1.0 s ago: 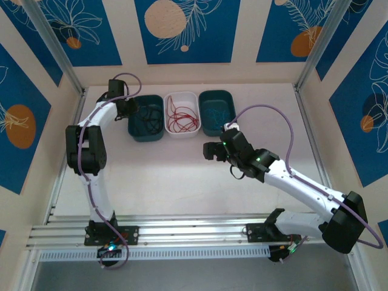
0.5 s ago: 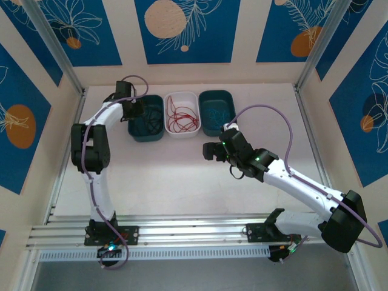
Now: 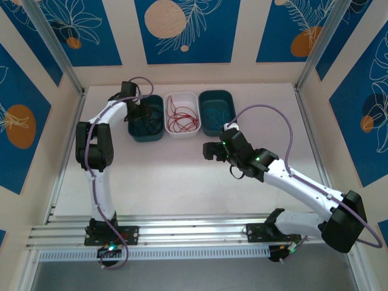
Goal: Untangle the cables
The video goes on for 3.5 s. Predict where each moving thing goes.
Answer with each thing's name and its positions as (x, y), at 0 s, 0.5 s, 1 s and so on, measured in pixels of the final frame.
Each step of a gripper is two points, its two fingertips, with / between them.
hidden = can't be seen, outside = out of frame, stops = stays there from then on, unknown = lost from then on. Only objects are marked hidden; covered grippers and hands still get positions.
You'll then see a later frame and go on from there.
robot's left gripper: (140, 117)/(149, 115) (121, 98)/(142, 95) (104, 137)/(127, 133) (103, 151)/(126, 150) (113, 147)/(135, 148) (113, 141)/(133, 142) (113, 138)/(134, 139) (116, 138)/(136, 140)
robot's right gripper: (209, 146)/(231, 145) (216, 142)/(239, 141) (245, 134)/(268, 138) (258, 140)/(281, 144) (259, 139)/(280, 144) (254, 138)/(275, 141) (250, 137)/(270, 139) (245, 136)/(264, 136)

